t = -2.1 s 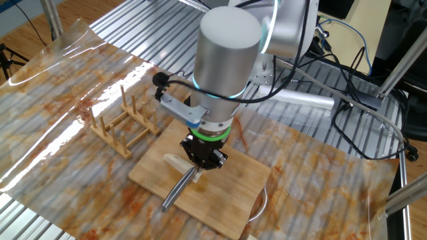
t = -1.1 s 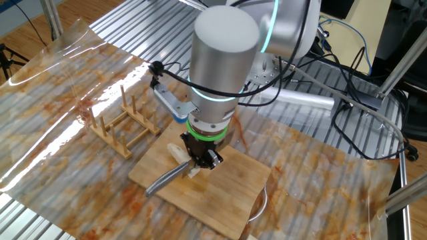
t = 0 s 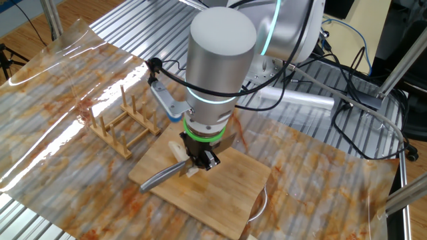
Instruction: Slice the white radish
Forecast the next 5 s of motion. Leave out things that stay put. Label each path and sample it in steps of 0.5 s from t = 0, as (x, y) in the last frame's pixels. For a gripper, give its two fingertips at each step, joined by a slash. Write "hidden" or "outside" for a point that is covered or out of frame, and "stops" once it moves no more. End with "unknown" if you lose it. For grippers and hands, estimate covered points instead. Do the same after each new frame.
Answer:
steel cleaver knife: (191, 161) (190, 163) (189, 165) (189, 166) (191, 169) (191, 170) (190, 170) (190, 171) (191, 168) (193, 162) (190, 159)
white radish: (182, 159) (178, 163) (174, 166) (173, 168) (173, 171) stops
gripper: (197, 165)/(196, 165) (195, 167)/(195, 166) (191, 168)/(191, 168) (192, 173)/(192, 173) (194, 173)/(194, 173) (193, 171)/(193, 171) (194, 167)/(194, 167) (194, 173)/(193, 173) (196, 172)/(196, 172) (199, 164)/(199, 164) (195, 161)/(195, 161)

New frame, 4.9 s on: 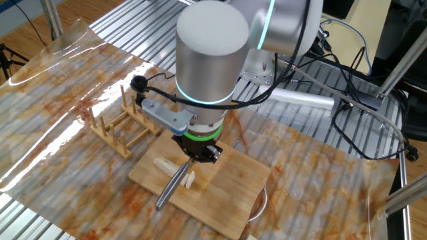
gripper: (195, 161)/(194, 161) (192, 160)/(192, 160) (192, 162)/(191, 162) (192, 162)/(192, 161) (191, 163)/(190, 163) (190, 171)/(190, 171) (191, 171)/(191, 171) (191, 167)/(191, 167) (192, 173)/(192, 172) (193, 172)/(193, 171) (193, 163)/(193, 163)

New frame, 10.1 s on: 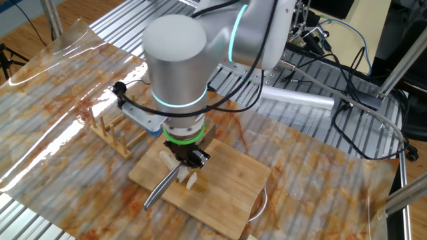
steel cleaver knife: (181, 164) (184, 162) (186, 161) (184, 157) (181, 154) (179, 153) (179, 154) (177, 161) stops
gripper: (190, 167)/(189, 167) (190, 167)/(190, 167) (194, 166)/(194, 166) (193, 158)/(193, 158) (189, 155)/(189, 155) (187, 155)/(187, 155) (187, 158)/(186, 158) (187, 165)/(186, 165) (187, 163)/(187, 163) (188, 161)/(188, 161) (188, 165)/(188, 165)

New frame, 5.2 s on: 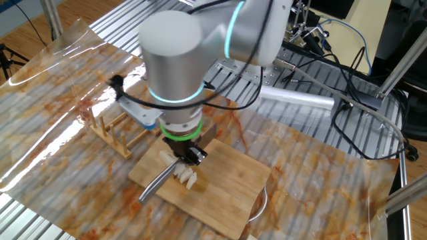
steel cleaver knife: (179, 161) (181, 159) (181, 160) (181, 155) (180, 152) (179, 152) (179, 156) (178, 163) (179, 159) (179, 153) (176, 153)
gripper: (188, 164)/(188, 164) (189, 163)/(189, 163) (189, 163)/(189, 163) (191, 154)/(190, 154) (187, 153)/(187, 153) (187, 153)/(187, 153) (186, 155)/(186, 155) (186, 167)/(186, 167) (186, 164)/(186, 164) (186, 154)/(186, 153) (184, 153)/(184, 152)

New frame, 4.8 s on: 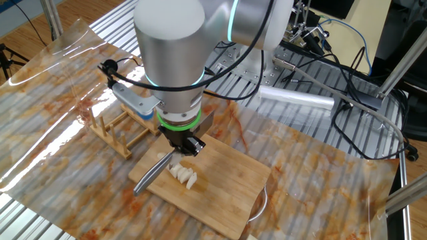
gripper: (184, 154)/(183, 153) (184, 154)/(184, 153) (184, 153)/(184, 153) (184, 154)/(184, 154) (184, 154)/(184, 154) (184, 153)/(184, 152) (183, 152)/(183, 152) (182, 153)/(182, 153) (183, 154)/(182, 154) (183, 155)/(183, 155) (184, 163)/(184, 163)

